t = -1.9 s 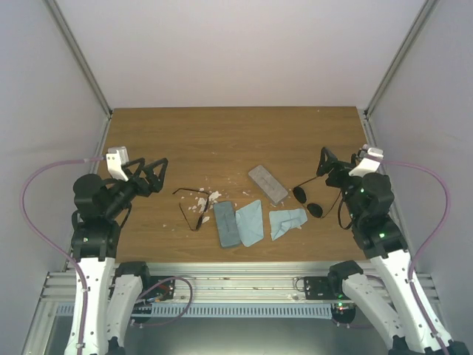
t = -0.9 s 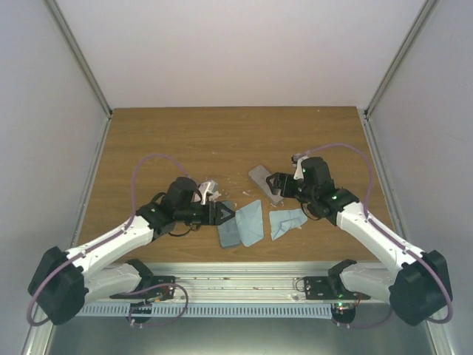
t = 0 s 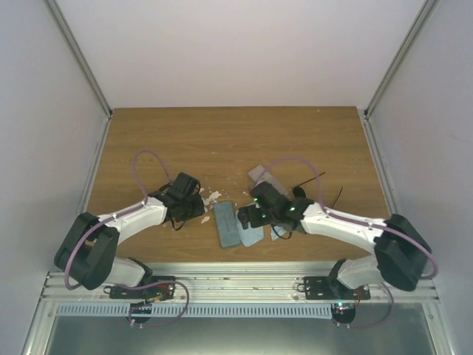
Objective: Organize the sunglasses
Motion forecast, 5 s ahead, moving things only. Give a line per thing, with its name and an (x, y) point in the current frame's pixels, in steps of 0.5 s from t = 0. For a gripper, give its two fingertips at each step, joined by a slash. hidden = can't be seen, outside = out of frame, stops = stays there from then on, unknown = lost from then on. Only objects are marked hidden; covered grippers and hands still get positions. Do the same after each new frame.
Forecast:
blue-grey glasses case with green lining: (227, 224) (227, 224) (225, 222) (221, 197) (217, 172) (215, 158) (216, 161) (218, 165) (223, 166) (224, 166) (224, 155)
robot's left gripper: (197, 210)/(202, 208) (195, 198)/(203, 195) (196, 195)/(206, 192) (195, 184)/(208, 179) (211, 174)/(217, 173) (213, 167)/(215, 164) (217, 167)/(219, 165) (216, 171)/(219, 169) stops
robot's right gripper: (238, 216)/(262, 210) (214, 239)/(238, 226) (224, 244)/(242, 235) (228, 201)/(245, 196) (223, 181)/(229, 179) (224, 180)/(224, 179) (223, 181)/(223, 180) (221, 175)/(224, 173) (235, 167)/(241, 168) (239, 175)/(242, 175) (239, 173)/(239, 173)

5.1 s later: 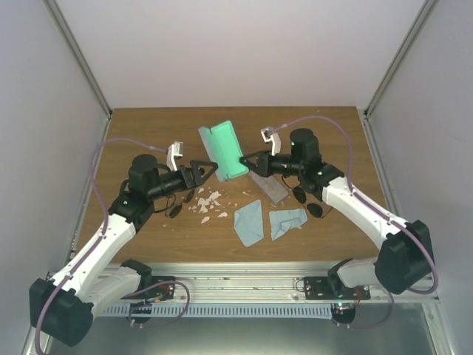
blue-grey glasses case with green lining: (224, 151) (230, 162) (232, 173) (231, 174) (230, 174) (227, 174) (225, 175) (229, 175) (233, 175) stops
robot's left gripper: (203, 170)/(216, 165) (182, 169)/(202, 166) (182, 170)/(203, 169) (182, 170)/(203, 170) (182, 177)/(203, 175) (182, 181)/(204, 178) (183, 184)/(204, 180) (186, 188)/(206, 184) (197, 197)/(214, 194) (220, 226)/(234, 225) (235, 220)/(240, 220)
robot's right gripper: (241, 160)/(242, 160) (247, 166)/(250, 164) (239, 173)/(242, 170) (231, 174)/(243, 163) (224, 185)/(232, 181) (220, 188)/(224, 186) (226, 200)/(233, 195) (237, 194)/(248, 188) (240, 193)/(254, 187) (255, 210)/(270, 209) (257, 212)/(271, 212)

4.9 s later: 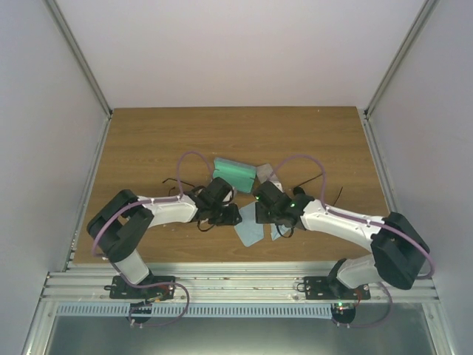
light blue cleaning cloth: (250, 223) (248, 223) (247, 224) (249, 224) (251, 223) (238, 228) (234, 231) stops
robot's left gripper: (234, 220)/(241, 220) (228, 223)/(228, 223) (217, 231)/(227, 230) (231, 220)/(240, 219) (237, 219)/(237, 219) (220, 228)/(220, 228) (215, 233)/(215, 233) (215, 234)/(215, 233) (215, 232)/(215, 232) stops
robot's right gripper: (257, 212)/(271, 211) (250, 217)/(260, 216) (240, 220)/(247, 218) (253, 221)/(260, 221) (251, 221)/(257, 221) (234, 223)/(237, 222) (234, 226)/(236, 226) (238, 224)/(249, 219) (227, 233)/(242, 225) (251, 225)/(265, 221) (244, 225)/(253, 222)

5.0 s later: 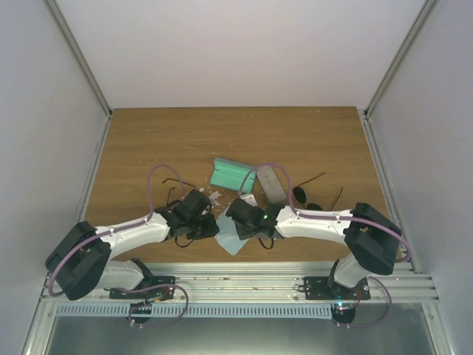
light blue cleaning cloth: (234, 231) (235, 232) (242, 232) (242, 232) (239, 228) stops
robot's left gripper: (214, 231)/(218, 230) (207, 224)/(213, 222) (213, 227)/(222, 226) (233, 218)/(236, 217) (225, 214)/(227, 213) (219, 207)/(228, 206) (220, 209)/(229, 209) (225, 209)/(230, 209) (227, 209)/(228, 209) (222, 208)/(222, 208) (224, 214)/(225, 214)
robot's right gripper: (242, 226)/(250, 223) (231, 245)/(234, 243) (256, 240)/(262, 238) (258, 212)/(266, 212) (256, 215)/(265, 214) (253, 215)/(264, 214) (253, 212)/(259, 212) (252, 212)/(255, 212) (253, 211)/(253, 211) (248, 202)/(248, 202) (251, 209)/(251, 209)

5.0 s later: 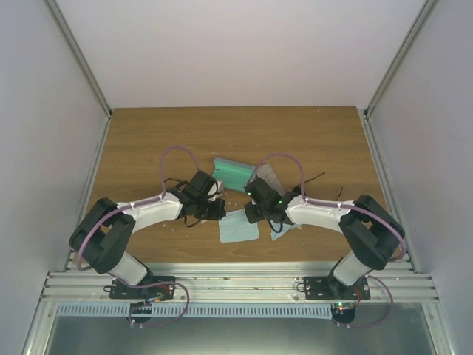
robot's left gripper: (224, 214)/(225, 214) (223, 217)/(224, 217) (223, 221)/(223, 221) (224, 223)/(224, 223) (222, 232)/(226, 232) (222, 236)/(228, 236) (225, 231)/(229, 231) (219, 240)/(223, 240) (225, 230)/(226, 230) (222, 228)/(222, 228) (217, 225)/(226, 224)
robot's right gripper: (251, 209)/(251, 209) (251, 210)/(251, 210) (251, 215)/(251, 215) (251, 218)/(252, 218) (247, 225)/(252, 222) (250, 230)/(258, 226) (245, 229)/(249, 228) (254, 231)/(259, 230) (237, 223)/(242, 222) (250, 219)/(255, 218) (254, 220)/(268, 218)

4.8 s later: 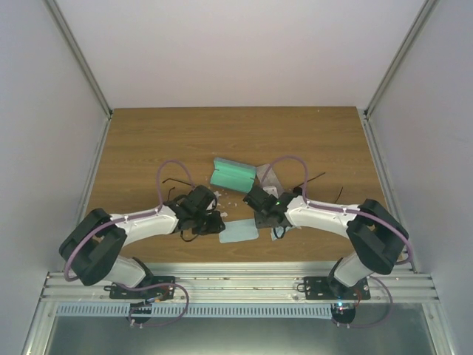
light blue cleaning cloth: (239, 231) (239, 231) (239, 231) (240, 230) (240, 230) (241, 230) (241, 228) (239, 199) (234, 186) (232, 181) (232, 181)
robot's left gripper: (219, 228)/(225, 227) (214, 234)/(223, 232) (219, 234)/(225, 233) (221, 233)/(226, 233) (221, 231)/(227, 230) (225, 230)/(228, 229) (225, 227)/(225, 227) (226, 185)/(227, 185) (225, 173)/(226, 173) stops
robot's right gripper: (261, 218)/(274, 216) (251, 227)/(261, 225) (252, 227)/(255, 226) (253, 227)/(253, 227) (253, 227)/(253, 227) (253, 227)/(253, 227) (254, 225)/(254, 225) (250, 191)/(250, 191) (247, 180)/(247, 180) stops

